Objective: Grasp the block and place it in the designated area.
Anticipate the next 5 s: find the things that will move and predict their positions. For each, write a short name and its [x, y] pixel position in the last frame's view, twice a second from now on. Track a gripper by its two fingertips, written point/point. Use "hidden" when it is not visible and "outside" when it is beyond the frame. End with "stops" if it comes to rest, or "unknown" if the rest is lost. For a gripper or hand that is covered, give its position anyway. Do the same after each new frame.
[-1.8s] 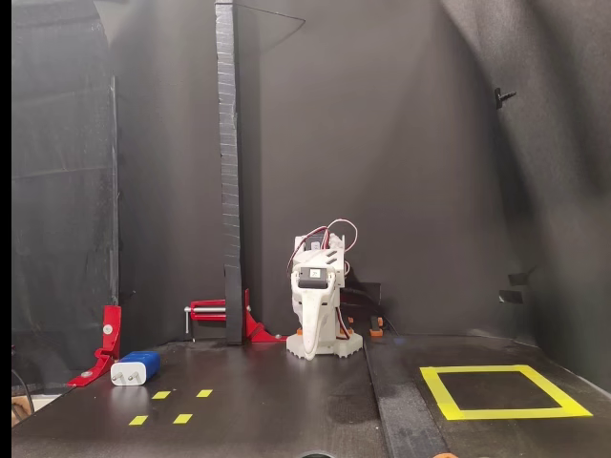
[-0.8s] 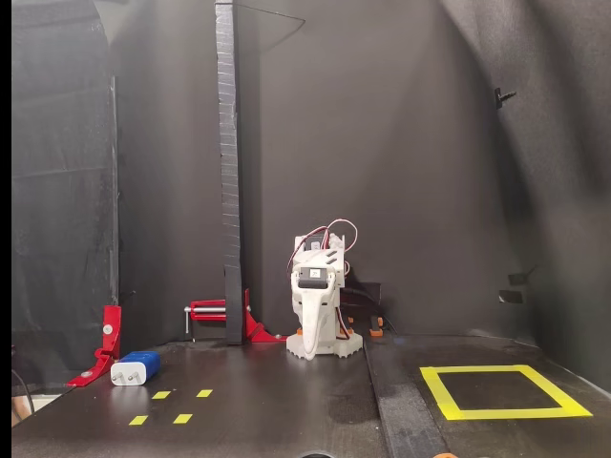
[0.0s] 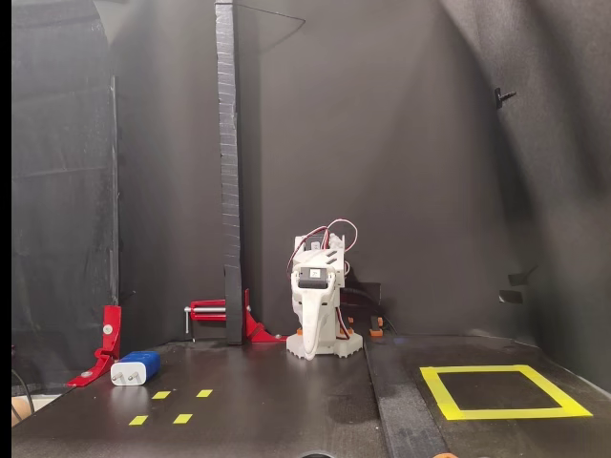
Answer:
gripper: [312, 362]/[312, 362] [312, 362]/[312, 362] [312, 360]/[312, 360] [306, 298]/[306, 298] [303, 239]/[303, 239] [295, 242]/[295, 242] [207, 268]/[207, 268] [161, 263]/[161, 263] [156, 258]/[156, 258] [132, 250]/[132, 250] [109, 270]/[109, 270]

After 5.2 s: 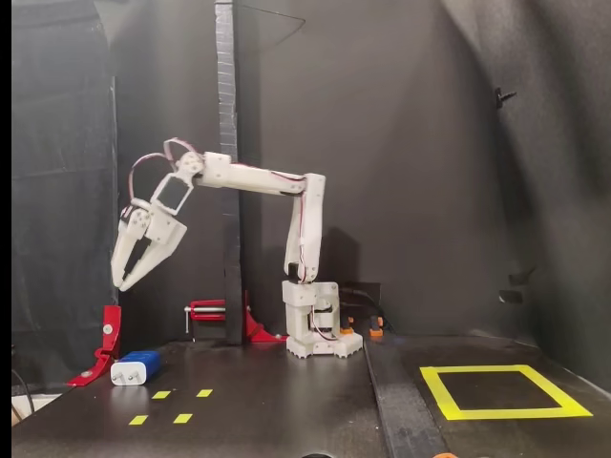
gripper: [118, 287]/[118, 287] [132, 300]/[132, 300] [133, 303]/[133, 303] [138, 302]/[138, 302] [133, 303]/[133, 303] [132, 306]/[132, 306] [128, 308]/[149, 310] [120, 300]/[186, 311] [122, 307]/[186, 315] [117, 334]/[181, 344] [118, 353]/[181, 365]

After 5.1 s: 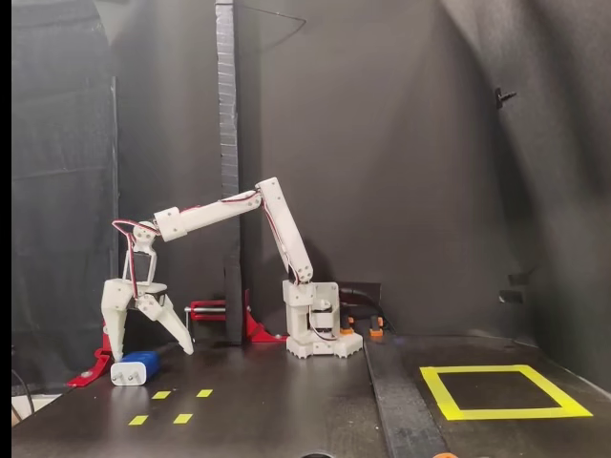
blue and white charger: [136, 367] [136, 367] [136, 367] [136, 367] [136, 367] [136, 367] [141, 368] [137, 343] [136, 320] [145, 317] [161, 314]
gripper: [117, 353]/[180, 365] [114, 365]/[177, 377] [117, 371]/[180, 381] [116, 373]/[179, 384] [118, 381]/[153, 386] [121, 382]/[155, 386] [120, 377]/[154, 380] [121, 350]/[155, 352] [123, 327]/[157, 330] [126, 327]/[160, 329] [148, 322]/[185, 327]

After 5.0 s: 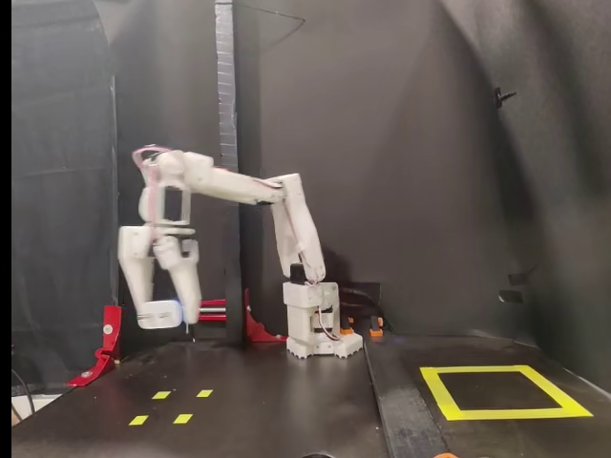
blue and white charger: [161, 314] [224, 317] [301, 324] [380, 319] [440, 312] [464, 307] [475, 333] [483, 363] [481, 373] stops
gripper: [148, 322]/[185, 327] [209, 329]/[251, 332] [288, 339]/[333, 339] [360, 336]/[407, 335] [425, 325]/[468, 324] [446, 317]/[486, 316] [457, 337]/[498, 336] [461, 372]/[501, 375] [457, 383]/[497, 388] [458, 379]/[527, 386] [458, 363]/[540, 369]

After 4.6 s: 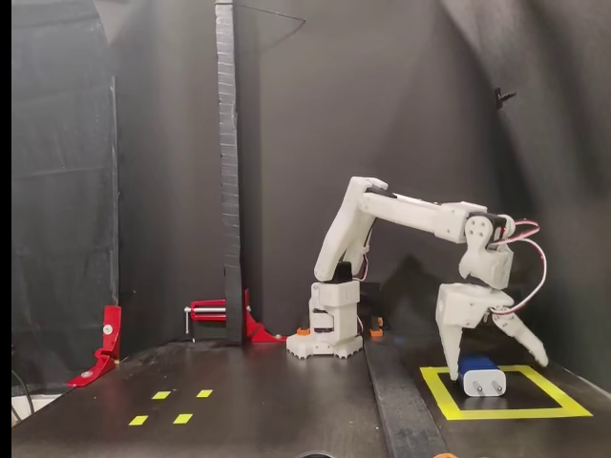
gripper: [458, 372]/[538, 380] [458, 354]/[541, 359] [448, 303]/[530, 298] [450, 312]/[462, 311] [453, 311]/[453, 311] [460, 313]/[460, 313] [448, 316]/[449, 316] [344, 333]/[344, 333] [294, 321]/[294, 321] [289, 300]/[289, 300] [294, 287]/[294, 287]

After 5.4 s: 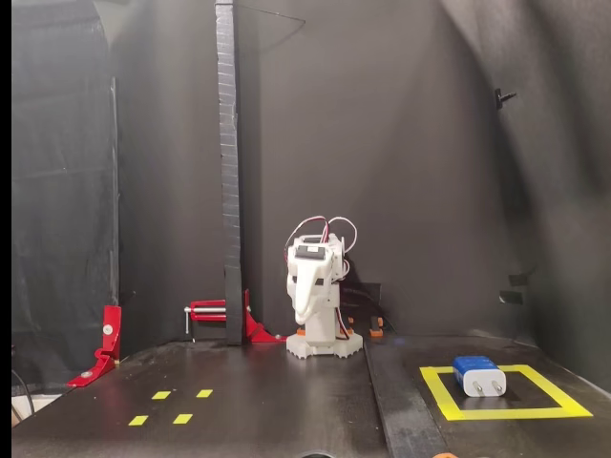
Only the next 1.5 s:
gripper: [304, 323]/[304, 323] [309, 359]/[309, 359] stops

